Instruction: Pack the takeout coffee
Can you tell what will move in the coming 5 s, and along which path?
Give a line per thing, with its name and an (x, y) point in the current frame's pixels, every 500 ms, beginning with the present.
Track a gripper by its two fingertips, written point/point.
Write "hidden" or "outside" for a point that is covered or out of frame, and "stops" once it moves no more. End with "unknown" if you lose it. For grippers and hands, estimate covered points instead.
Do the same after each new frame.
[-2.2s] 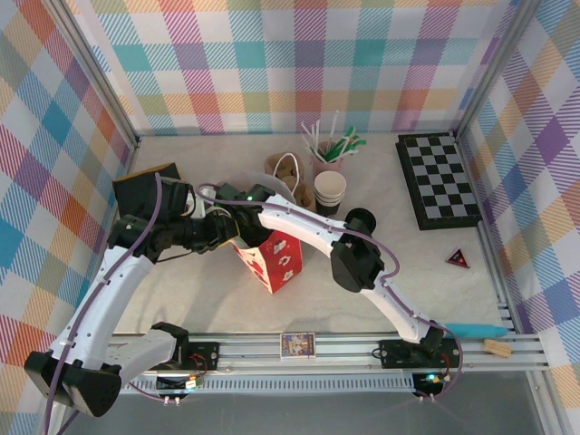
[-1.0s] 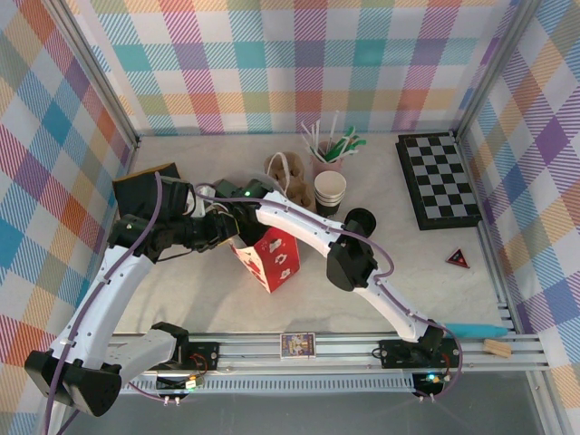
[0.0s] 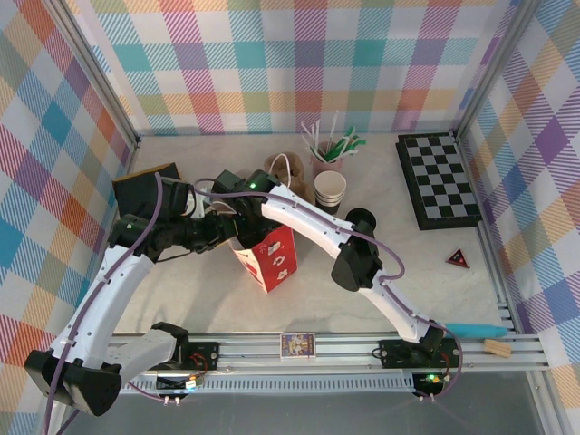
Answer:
red patterned paper bag: (258, 231) (260, 232) (262, 232) (263, 233) (265, 233) (266, 233) (265, 232) (266, 229) (272, 228) stops
coffee cup with black lid: (254, 235) (256, 236) (258, 237) (259, 238) (260, 236) (260, 234) (258, 232) (257, 229) (261, 226) stops
robot's left gripper: (232, 235)/(237, 233) (232, 236)/(237, 233) (233, 235)/(238, 232) (226, 237)/(243, 227) (220, 237)/(246, 222) (219, 232)/(246, 217) (217, 223)/(243, 209) (205, 212)/(232, 201) (205, 210)/(231, 198) (180, 208)/(208, 189) (160, 201)/(185, 175)
robot's right gripper: (239, 240)/(269, 226) (240, 236)/(271, 221) (243, 229)/(275, 215) (245, 225)/(277, 211) (245, 220)/(278, 207) (244, 215)/(278, 203) (239, 203)/(275, 191) (226, 186)/(262, 175) (226, 185)/(260, 185) (220, 104)/(247, 110) (314, 108)/(339, 109)

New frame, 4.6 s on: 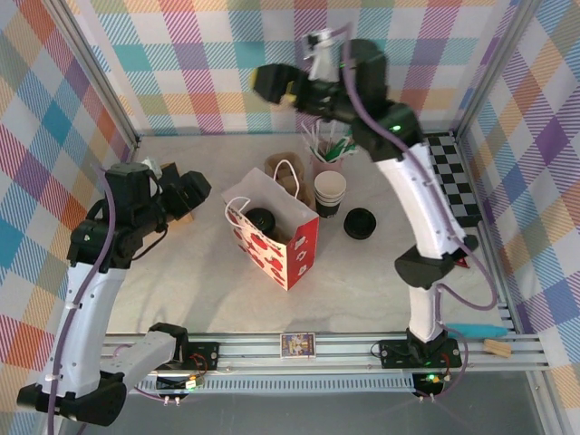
robot's left gripper: (175, 206)/(203, 184) (162, 203)/(186, 178) (166, 207)/(190, 182) (167, 210)/(191, 186) (167, 210)/(191, 186) (167, 210)/(191, 186) (167, 212)/(192, 189) (166, 212)/(191, 189) (165, 212)/(191, 189) (165, 211)/(190, 189) (166, 206)/(191, 183)
robot's right gripper: (252, 79)/(279, 87) (319, 127)/(339, 126) (324, 145)/(337, 143) (317, 152)/(330, 149) (314, 153)/(326, 150) (309, 155)/(321, 152) (314, 152)/(324, 149) (319, 150)/(325, 148) (326, 147)/(328, 146) (332, 127)/(333, 127) (342, 102)/(344, 102)

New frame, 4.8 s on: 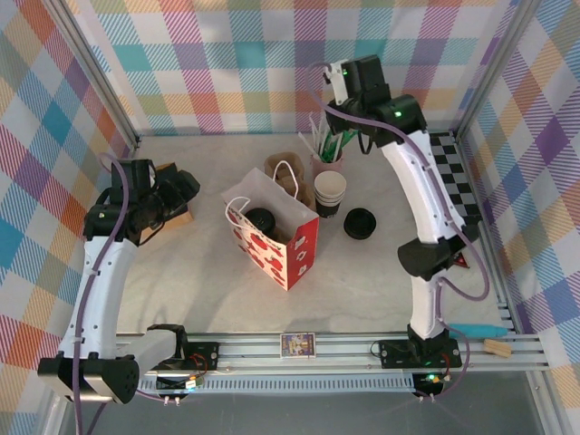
white wrapped straw: (339, 140) (325, 144) (305, 184) (304, 209) hidden hidden hidden hidden hidden hidden hidden
robot's left gripper: (166, 208)/(191, 186) (161, 206)/(187, 183) (160, 206)/(185, 184) (155, 207)/(180, 184) (156, 207)/(181, 185) (155, 202)/(181, 181) (157, 198)/(182, 178) (160, 192)/(183, 177) (168, 184)/(184, 175) (171, 185)/(183, 179) (170, 190)/(181, 185)
robot's right gripper: (338, 109)/(340, 108) (342, 112)/(343, 111) (338, 169)/(339, 169) (318, 195)/(319, 195) (301, 200)/(302, 198) (282, 200)/(301, 179) (299, 169)/(327, 150) (332, 169)/(364, 161) (335, 192)/(363, 188) (330, 194)/(354, 193) (323, 196)/(346, 195)

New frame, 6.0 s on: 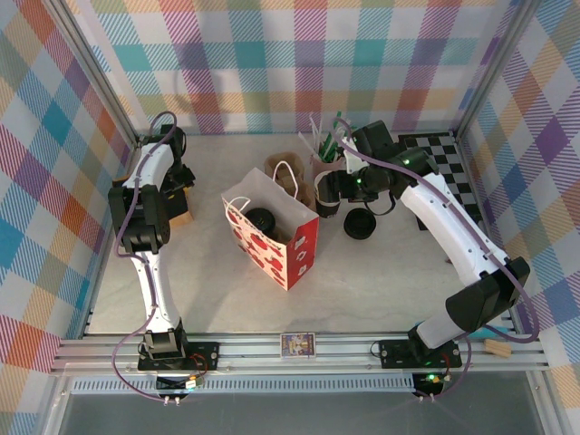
black napkin: (150, 197) (150, 197) (150, 197) (150, 196) (150, 193) (148, 189) (157, 176) (168, 158) (187, 136) (218, 116) (234, 119)
robot's left gripper: (171, 196)/(183, 191) (173, 197)/(182, 193) (176, 194)/(179, 193) (176, 189)/(176, 189) (171, 186)/(171, 186) (159, 174)/(159, 174) (157, 160)/(158, 160) (159, 140)/(160, 140) (182, 115)/(182, 115) (202, 86)/(202, 86) (231, 90)/(231, 90)
robot's right gripper: (323, 194)/(344, 193) (323, 194)/(344, 193) (322, 192)/(343, 191) (322, 192)/(342, 192) (321, 190)/(341, 190) (319, 182)/(339, 182) (319, 182)/(339, 182) (325, 182)/(346, 180) (333, 182)/(355, 180) (340, 189)/(361, 187) (342, 190)/(364, 188)

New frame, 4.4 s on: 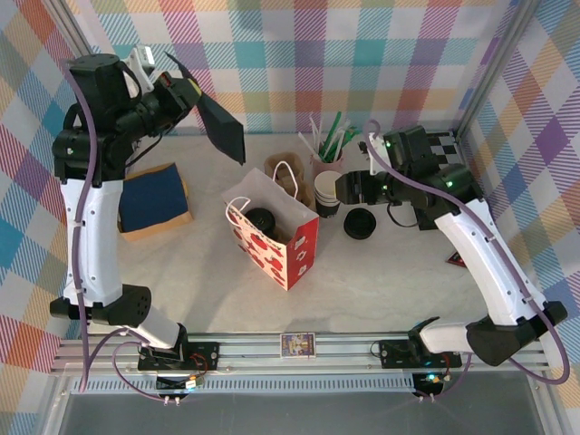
black napkin: (215, 116) (231, 116) (246, 127) (259, 157) (269, 184) (271, 196) (276, 209) (277, 217) (276, 220) stops
robot's left gripper: (199, 91)/(199, 91) (227, 87)/(227, 87) (241, 100)/(241, 100) (265, 138)/(265, 138) (261, 168)/(261, 167) (271, 187)/(271, 187) (285, 200)/(285, 200) (282, 209)/(282, 209) (279, 215)/(279, 214) stops
robot's right gripper: (339, 189)/(360, 187) (342, 189)/(363, 187) (343, 192)/(365, 189) (345, 196)/(366, 194) (344, 197)/(364, 195) (342, 200)/(362, 198) (343, 201)/(363, 199) stops

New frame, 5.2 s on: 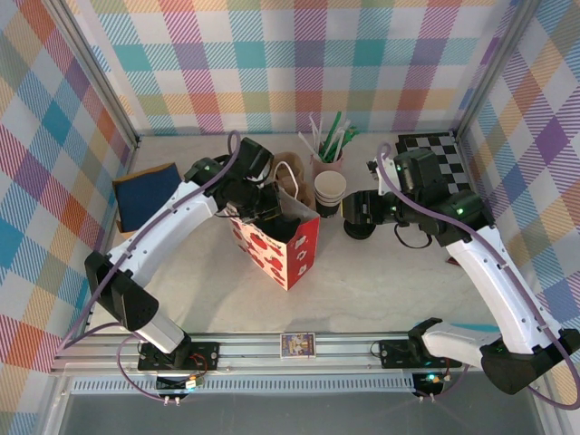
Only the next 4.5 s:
robot's left gripper: (276, 213)/(276, 213) (262, 204)/(285, 196) (252, 194)/(280, 183) (241, 169)/(269, 154) (194, 164)/(228, 148) (168, 175)/(208, 161) (150, 182)/(194, 171) (143, 190)/(188, 181) (138, 205)/(181, 196) (146, 222)/(188, 215)
robot's right gripper: (344, 206)/(364, 204) (344, 206)/(364, 203) (341, 204)/(362, 202) (336, 206)/(356, 204) (331, 201)/(361, 197) (334, 192)/(366, 186) (335, 177)/(369, 170) (349, 177)/(386, 168) (367, 189)/(406, 180) (382, 219)/(420, 213)

